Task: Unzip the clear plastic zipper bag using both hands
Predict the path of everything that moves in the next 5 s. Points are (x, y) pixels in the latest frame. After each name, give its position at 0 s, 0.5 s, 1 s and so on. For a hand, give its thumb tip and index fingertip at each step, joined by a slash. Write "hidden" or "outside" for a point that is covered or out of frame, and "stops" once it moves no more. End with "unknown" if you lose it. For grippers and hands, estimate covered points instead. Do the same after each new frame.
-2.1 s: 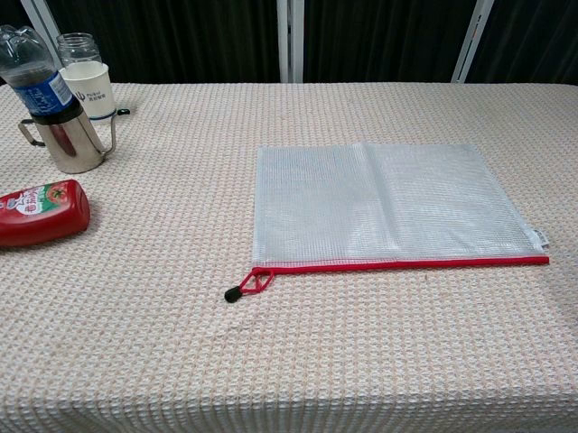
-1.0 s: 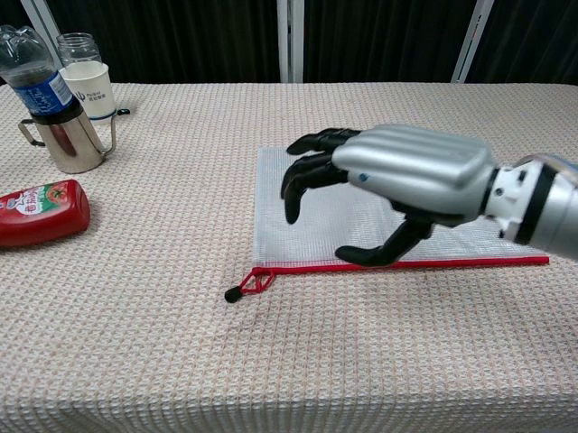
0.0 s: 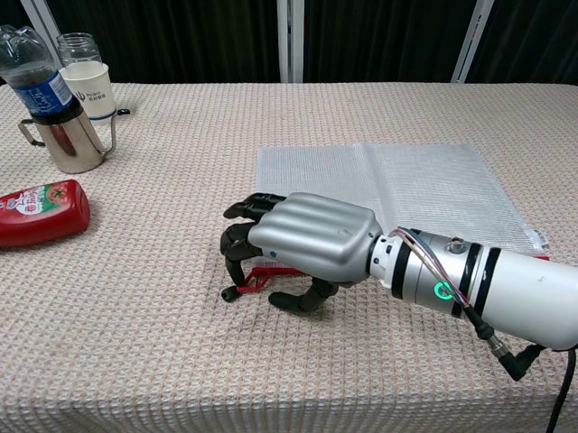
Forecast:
clear mesh bag with red zipper: (384, 208) (384, 208) (384, 208) (382, 208) (386, 199) (394, 188) (403, 179) (406, 178) (408, 176) (408, 174) (391, 182)
left robot hand: outside outside outside outside (36, 210)/(87, 105) (97, 200)/(144, 104) (199, 182)/(239, 103) (248, 172)/(287, 102) (255, 172)/(294, 109) (267, 178)/(307, 116) (276, 180)/(296, 135)
right robot hand: (272, 299)/(241, 284) (265, 292)/(239, 279) (261, 289)/(248, 284) (255, 279)/(247, 281) (270, 233)/(262, 235) (285, 186)/(276, 189) (295, 146)/(284, 147) (301, 136)/(290, 138) (299, 133)/(288, 134) (297, 129)/(286, 129) (296, 127)/(284, 127)

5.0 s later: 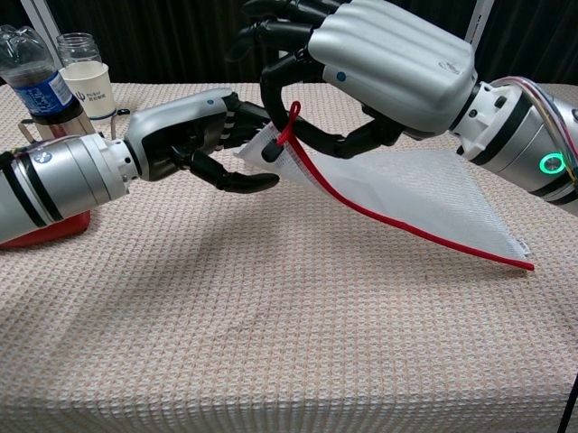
clear mesh bag with red zipper: (391, 182) (388, 187) (389, 187) (390, 183) (387, 181) (381, 181) (363, 170) (350, 162) (338, 152) (328, 146) (327, 143)
left robot hand: (276, 180)/(296, 135) (272, 169)/(290, 141) (269, 155)/(283, 139) (266, 147)/(278, 133) (263, 142)/(271, 125) (257, 131)/(264, 115) (245, 109)/(250, 95) (237, 96)/(241, 83) (225, 88)/(227, 77) (213, 93)/(212, 80) (208, 97)/(206, 84)
right robot hand: (296, 127)/(284, 127) (298, 139)/(286, 142) (295, 152)/(283, 155) (301, 152)/(290, 155) (314, 144)/(302, 148) (323, 150)/(312, 152) (341, 166)/(331, 170) (363, 175)/(352, 177) (396, 187)/(382, 189) (479, 213)/(465, 216) (558, 235)/(548, 237)

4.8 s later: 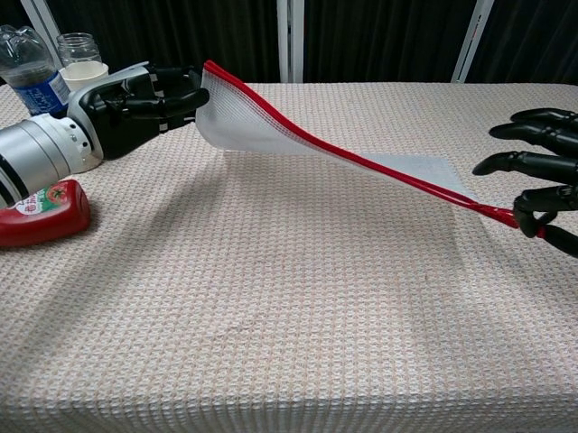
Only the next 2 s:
clear mesh bag with red zipper: (324, 143) (331, 143) (351, 181) (359, 196) (359, 196)
left robot hand: (206, 95)/(204, 83) (210, 99)/(209, 87) (195, 140)/(213, 101) outside outside
right robot hand: (545, 232)/(531, 234) (576, 239)/(574, 242) outside outside outside

